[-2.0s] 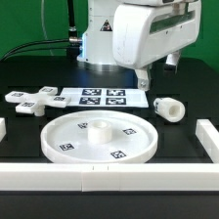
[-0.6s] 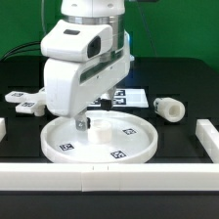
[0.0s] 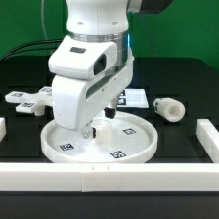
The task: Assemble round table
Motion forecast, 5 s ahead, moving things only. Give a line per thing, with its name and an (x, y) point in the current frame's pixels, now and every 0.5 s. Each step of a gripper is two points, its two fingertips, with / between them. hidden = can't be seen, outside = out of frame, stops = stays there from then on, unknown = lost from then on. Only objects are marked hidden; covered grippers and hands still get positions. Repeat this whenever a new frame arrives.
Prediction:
white round tabletop: (100, 139) (100, 139) (100, 138) (114, 139) (141, 142) (145, 142) stops
gripper: (91, 137)/(108, 119) (90, 141)/(107, 123) (93, 138)/(104, 126) (105, 139)/(115, 127) (131, 141)/(138, 129) (141, 142)/(147, 130) (138, 144)/(148, 126) (132, 112)/(149, 99) (167, 101)/(192, 93) (167, 98)/(193, 90) (164, 95)/(193, 89)

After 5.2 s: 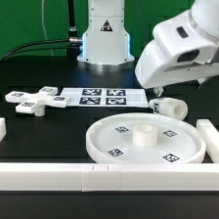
white cylindrical table leg: (169, 108) (169, 108) (169, 108) (169, 108) (169, 102) (170, 88) (165, 80) (164, 84) (158, 88) (151, 92) (143, 95)
gripper: (163, 95)/(191, 89) (161, 99)/(189, 92) (161, 109)/(190, 104) (166, 113)/(184, 109) (166, 109)/(183, 104) (167, 86)/(184, 80) (163, 87)/(182, 80) (160, 83)/(181, 78) (146, 78)/(169, 75) (142, 82)/(166, 79) (133, 77)/(158, 77)

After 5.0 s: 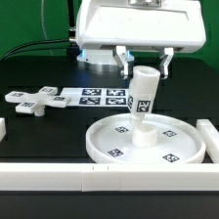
white round tabletop: (146, 142) (146, 142) (146, 142) (144, 142) (142, 142) stops
white cylindrical table leg: (143, 95) (151, 99) (155, 101) (151, 104) (148, 108) (146, 110) stops
gripper: (133, 77)/(158, 77) (142, 81)/(166, 81) (143, 84)/(167, 83) (140, 87)/(164, 87) (138, 92)/(162, 92) (134, 93)/(164, 93) (124, 84)/(163, 84) (124, 75)/(164, 76) (121, 84)/(160, 82) (131, 85)/(170, 81) (133, 90)/(171, 86)

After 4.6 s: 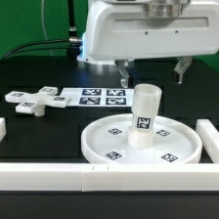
white round tabletop: (142, 143) (142, 143) (142, 143) (142, 143) (143, 144) (146, 144) stops
gripper: (132, 86)/(171, 82) (133, 91)/(171, 87) (124, 98)/(162, 93) (129, 100)/(158, 96) (134, 101)/(157, 97) (136, 99)/(162, 100) (137, 96)/(159, 100) (140, 95)/(155, 101) (151, 95)/(152, 102) (154, 92)/(161, 103) (142, 94)/(168, 101)

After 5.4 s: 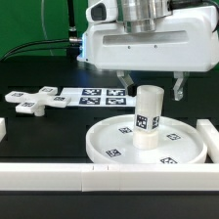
gripper: (136, 96)/(172, 99) (134, 97)/(175, 95) (135, 98)/(173, 92) (139, 101)/(164, 91) (143, 103)/(154, 92) (151, 109)/(144, 96) (151, 110)/(140, 99) (148, 109)/(140, 101) (143, 109)/(145, 100) (138, 107)/(152, 101) (134, 106)/(157, 103)

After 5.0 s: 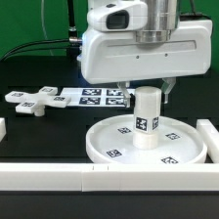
gripper: (134, 106)/(157, 103) (134, 105)/(159, 104) (136, 104)/(160, 106) (144, 103)/(160, 109) (147, 102)/(162, 111) (144, 101)/(174, 109) (131, 104)/(171, 106) (124, 108)/(165, 103) (133, 111)/(164, 102) (135, 113)/(157, 101) (149, 114)/(152, 102)

